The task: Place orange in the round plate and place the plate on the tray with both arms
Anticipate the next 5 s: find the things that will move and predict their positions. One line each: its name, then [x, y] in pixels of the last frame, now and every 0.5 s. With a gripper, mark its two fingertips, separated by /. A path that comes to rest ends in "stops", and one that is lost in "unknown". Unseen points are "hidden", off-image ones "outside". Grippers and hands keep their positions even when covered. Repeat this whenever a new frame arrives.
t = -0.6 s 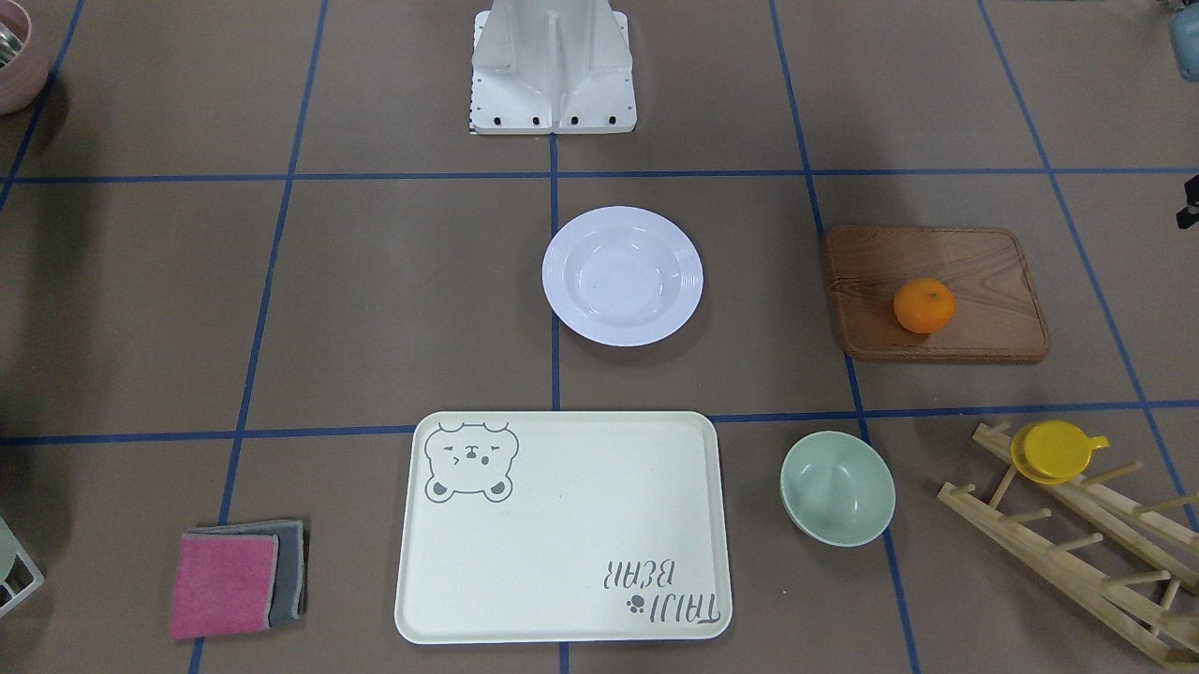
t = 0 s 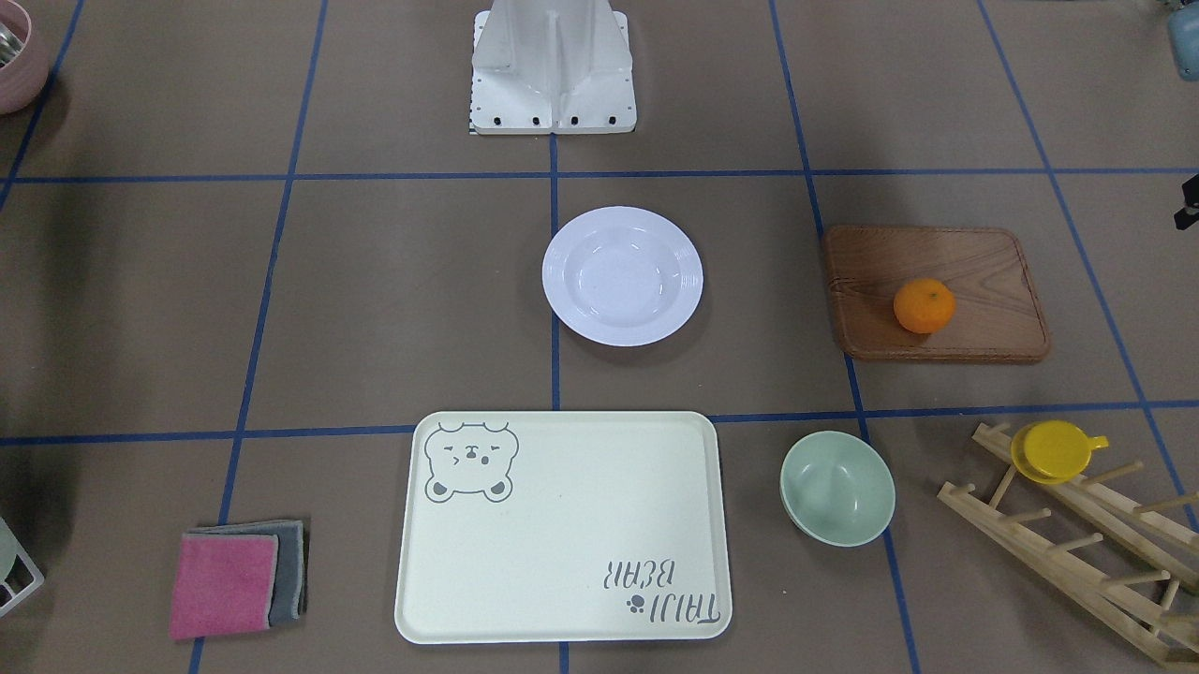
orange: [924, 305] [924, 305] [924, 305] [924, 305] [924, 305] [924, 305] [924, 305] [923, 305] [868, 309] [791, 308] [732, 298]
robot's left gripper: outside/[1184, 223] [1182, 259]/[1109, 257] [1073, 280]/[1006, 281] [1030, 286]/[964, 288] [982, 301]/[918, 304] [972, 313]/[911, 316] [958, 302]/[898, 305] [949, 298]/[896, 303] [910, 304]/[863, 310] [789, 295]/[742, 304] [695, 270]/[647, 277]
robot's right gripper: outside [39, 250]/outside [111, 224]/[63, 259] [235, 236]/[183, 269] [333, 213]/[289, 246] [369, 201]/[327, 233] [375, 195]/[334, 229] [381, 195]/[340, 229] [449, 187]/[411, 227] [521, 208]/[483, 243] [538, 230]/[498, 261]

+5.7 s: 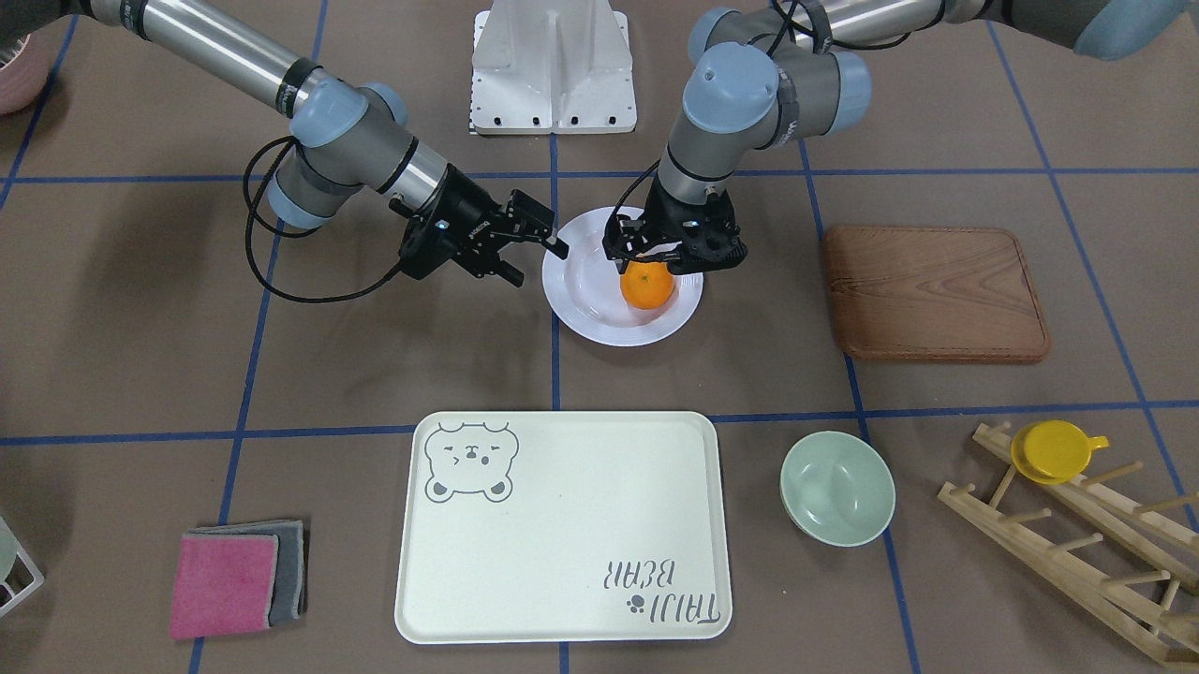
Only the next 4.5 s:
orange: [646, 283] [656, 281] [666, 279] [697, 274] [699, 334] [671, 435] [636, 479] [601, 524] [566, 481] [562, 465]
white round plate: [622, 275] [634, 274] [647, 272] [668, 267] [660, 321] [629, 412] [599, 453] [568, 494] stops
robot's left gripper: [690, 262]/[630, 269] [756, 266]/[693, 270] [836, 275]/[771, 276] [949, 286]/[882, 282] [1003, 290]/[933, 284] [1043, 296]/[969, 289] [1047, 298]/[973, 290] [1052, 298]/[977, 290] [1067, 295]/[992, 285] [1179, 270]/[1101, 255]
robot's right gripper: [568, 258]/[526, 284] [593, 254]/[551, 280] [604, 251]/[577, 269] [613, 250]/[611, 251] [613, 262]/[612, 263] [552, 374]/[551, 374] [502, 442]/[501, 441] [510, 431]/[497, 427] [381, 376]/[310, 376] [126, 375]/[26, 393]

